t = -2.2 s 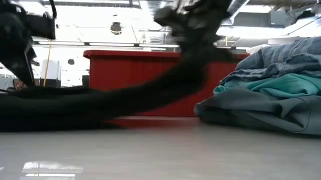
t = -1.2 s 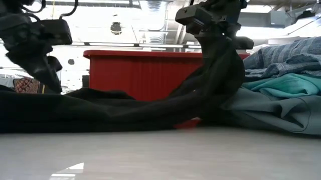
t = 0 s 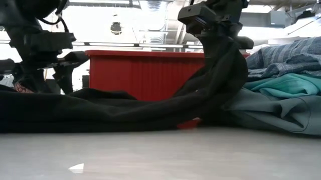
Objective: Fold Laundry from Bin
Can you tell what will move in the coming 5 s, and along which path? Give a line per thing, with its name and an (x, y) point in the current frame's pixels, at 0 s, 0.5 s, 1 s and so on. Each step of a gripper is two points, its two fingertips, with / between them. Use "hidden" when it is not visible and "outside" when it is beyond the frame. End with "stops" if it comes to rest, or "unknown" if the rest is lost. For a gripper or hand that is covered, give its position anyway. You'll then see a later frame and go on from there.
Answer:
black garment: (122, 103) (122, 103) (95, 78) (103, 90) (120, 104) (135, 101) (167, 92) (198, 83) (213, 80) (216, 80) (211, 82)
robot's left gripper: (71, 100)/(56, 105) (73, 96)/(73, 96) outside (50, 44)/(50, 44) (9, 97)/(5, 97) (78, 53)/(72, 45) (117, 111)/(116, 108) (182, 80)/(182, 77) (191, 85)/(191, 82) (206, 87)/(207, 83) (136, 47)/(136, 46)
robot's right gripper: (208, 79)/(210, 80) (208, 80)/(210, 80) (203, 82)/(205, 82) (199, 82)/(201, 83) (199, 82)/(201, 83) (196, 79)/(198, 79) (178, 54)/(180, 55) (214, 15)/(216, 17) outside (236, 4)/(238, 5) (223, 10)/(225, 11)

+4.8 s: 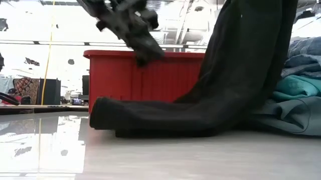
black garment: (218, 80) (195, 88) (154, 100) (129, 96) (125, 99) (120, 102) (115, 105) (109, 108) (160, 78) (224, 39) (279, 12)
robot's left gripper: (164, 56)/(164, 53) (113, 45)/(113, 45) (105, 40)/(105, 40) (63, 45)/(62, 45) (90, 52)/(90, 52) (99, 54)/(99, 53) (107, 94)/(105, 80) (102, 134)/(99, 117) (102, 102)/(101, 100) (172, 8)/(172, 8) outside
robot's right gripper: (235, 9)/(237, 11) (172, 32)/(174, 34) (116, 75)/(118, 77) (104, 51)/(107, 55) outside/(98, 27) outside/(150, 32) (154, 54)/(192, 85) (154, 141)/(189, 171) (158, 107)/(163, 110) outside outside

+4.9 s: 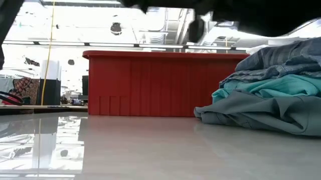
black garment: (276, 8) (291, 28) (290, 29) (290, 31) (289, 36) (287, 41) (286, 46) (286, 46) (286, 46) (286, 46) (274, 47)
blue plaid garment: (282, 62) (282, 63) (282, 64) (282, 65) (282, 67) (282, 69) (282, 71) (282, 71) (282, 71) (282, 71) (272, 72)
teal garment: (277, 87) (277, 87) (277, 87) (277, 87) (277, 87) (277, 87) (277, 87) (277, 87) (277, 87) (277, 87) (267, 90)
grey garment: (266, 112) (266, 112) (266, 112) (266, 112) (266, 112) (266, 112) (266, 112) (266, 112) (266, 112) (266, 112) (254, 113)
robot's left gripper: outside (279, 20)/(279, 19) (274, 26)/(279, 18) (276, 31)/(286, 15) (259, 30)/(269, 15) (250, 9)/outside (266, 32)/(275, 21) (242, 15)/(248, 4) (198, 5)/outside (166, 32)/(174, 17) (175, 79)/(188, 57)
robot's right gripper: outside outside outside outside outside/(295, 2) outside/(318, 68) outside outside outside outside outside

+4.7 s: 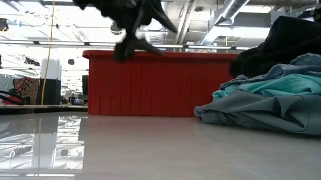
black garment: (286, 46) (267, 48) (247, 49) (228, 51) (228, 51) (239, 50) (238, 42) (246, 41) (263, 39) (251, 42) (236, 42)
blue plaid garment: (282, 71) (265, 73) (248, 75) (231, 78) (231, 78) (239, 80) (231, 79) (238, 76) (256, 70) (245, 75) (219, 75)
teal garment: (277, 87) (260, 92) (243, 98) (227, 104) (227, 104) (233, 106) (228, 111) (236, 107) (246, 101) (237, 104) (220, 107)
grey garment: (266, 112) (246, 114) (226, 116) (207, 118) (207, 118) (212, 119) (213, 122) (213, 120) (226, 118) (217, 118) (204, 120)
robot's left gripper: (167, 53)/(177, 32) (179, 75)/(192, 54) (169, 81)/(183, 60) (129, 81)/(140, 61) (136, 108)/(147, 88) (175, 110)/(187, 90) (198, 117)/(202, 111) (196, 108)/(200, 102) (195, 109)/(200, 102) (190, 116)/(195, 109) (188, 117)/(193, 110)
robot's right gripper: outside outside (285, 101)/(312, 119) (243, 102)/(265, 118) (245, 103)/(267, 120) (245, 103)/(265, 119) (249, 127)/(255, 133) (259, 105)/(277, 120) (279, 117)/(302, 126) (264, 128)/(286, 135) (231, 130)/(248, 145)

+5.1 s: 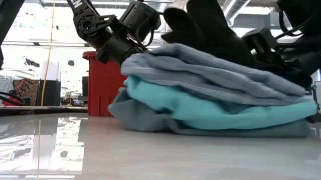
black garment: (233, 42) (234, 40) (235, 37) (235, 27) (233, 8) (233, 1) hidden (181, 25) hidden hidden hidden
blue plaid garment: (213, 75) (215, 73) (217, 70) (217, 58) (213, 30) (226, 12) hidden (171, 39) hidden hidden hidden
teal garment: (217, 107) (217, 103) (218, 100) (215, 87) (206, 60) (209, 27) (196, 11) (160, 36) hidden hidden hidden
grey garment: (202, 121) (201, 116) (201, 111) (200, 102) (198, 90) (193, 57) (179, 22) (156, 42) hidden hidden hidden
robot's left gripper: (188, 117)/(193, 110) (196, 95)/(201, 88) (196, 79)/(200, 72) (196, 76)/(200, 69) (190, 43)/(193, 36) (192, 9)/(194, 2) outside (174, 32)/(175, 29) (163, 79)/(165, 77) (142, 82)/(147, 80) (135, 56)/(140, 56)
robot's right gripper: (231, 132)/(242, 144) (229, 118)/(234, 124) (221, 99)/(226, 104) (221, 88)/(226, 92) (213, 60)/(217, 66) (211, 31)/(215, 36) outside (181, 43)/(184, 45) (174, 85)/(178, 86) (176, 85)/(186, 87) (183, 86)/(193, 88)

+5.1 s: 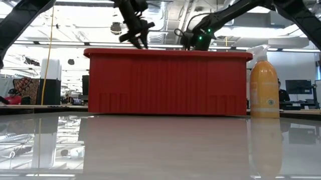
robot's left gripper: (143, 52)/(147, 50) (153, 73)/(157, 72) (151, 71)/(154, 70) (153, 18)/(156, 15) outside (107, 8)/(107, 2) (85, 14)/(83, 7) (82, 32)/(81, 25) (83, 51)/(83, 44) (84, 60)/(84, 55) (84, 60)/(84, 56)
robot's right gripper: (184, 83)/(194, 85) (186, 44)/(195, 48) (194, 6)/(200, 14) outside/(219, 6) outside (209, 22)/(209, 23) (227, 39)/(227, 39) (241, 64)/(241, 64) (243, 72)/(243, 72) (244, 72)/(244, 73) (245, 74)/(244, 75)

